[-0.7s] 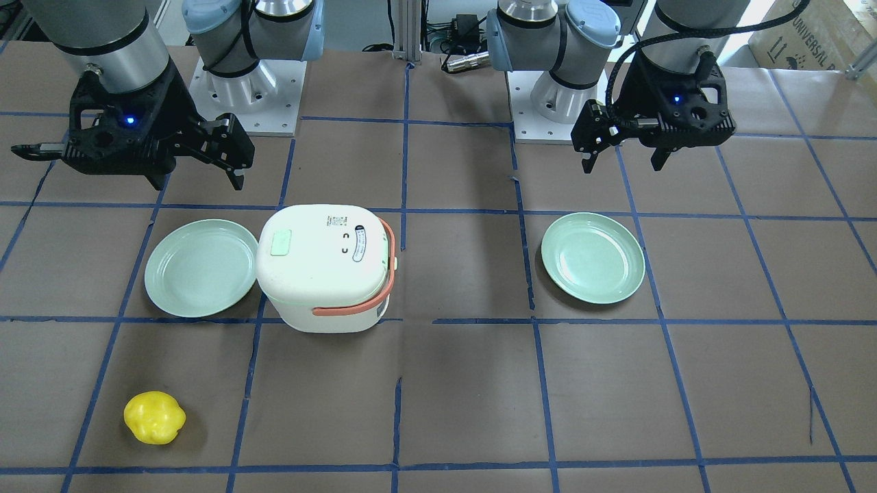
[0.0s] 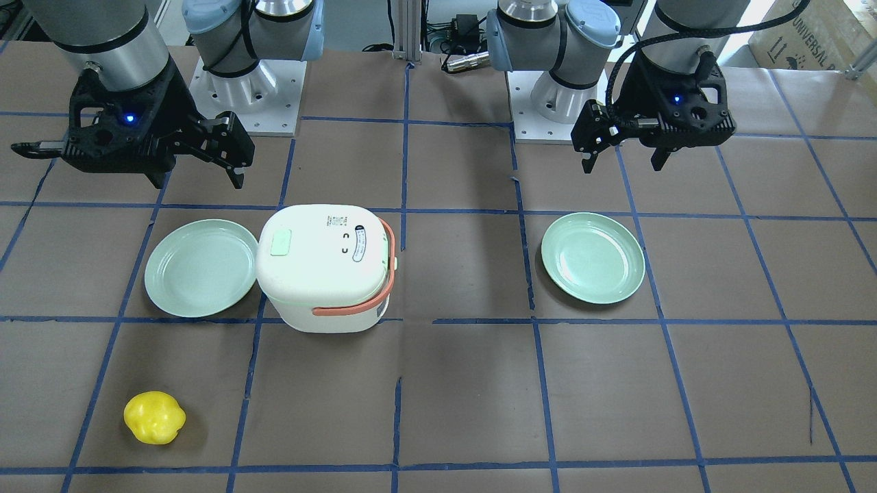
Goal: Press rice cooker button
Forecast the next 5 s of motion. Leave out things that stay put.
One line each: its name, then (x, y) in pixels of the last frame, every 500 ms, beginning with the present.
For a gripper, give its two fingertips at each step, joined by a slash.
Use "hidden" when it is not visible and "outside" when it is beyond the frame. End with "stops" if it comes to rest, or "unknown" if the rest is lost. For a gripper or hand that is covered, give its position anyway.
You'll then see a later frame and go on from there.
robot's right gripper: (237, 184)/(164, 185) (237, 184)/(164, 185) (232, 189)/(177, 190) (223, 210)/(223, 210) (245, 239)/(245, 239) (271, 250)/(271, 250) (276, 248)/(276, 248) stops

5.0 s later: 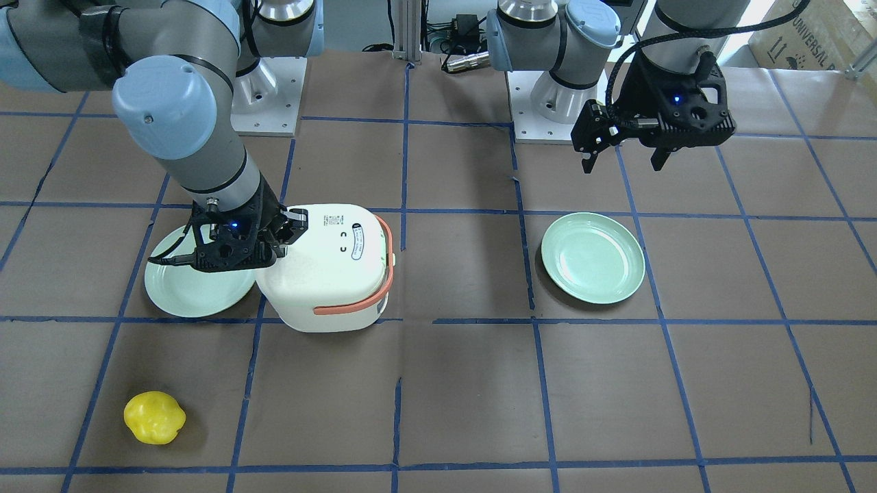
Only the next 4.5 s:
robot's right gripper: (280, 250)/(279, 250) (268, 234)/(268, 234) (251, 201)/(241, 202) (205, 210)/(195, 211) (176, 206)/(165, 207) (192, 194)/(134, 198) (206, 184)/(127, 190) (215, 186)/(136, 193) (230, 187)/(152, 195) (230, 187)/(152, 195)

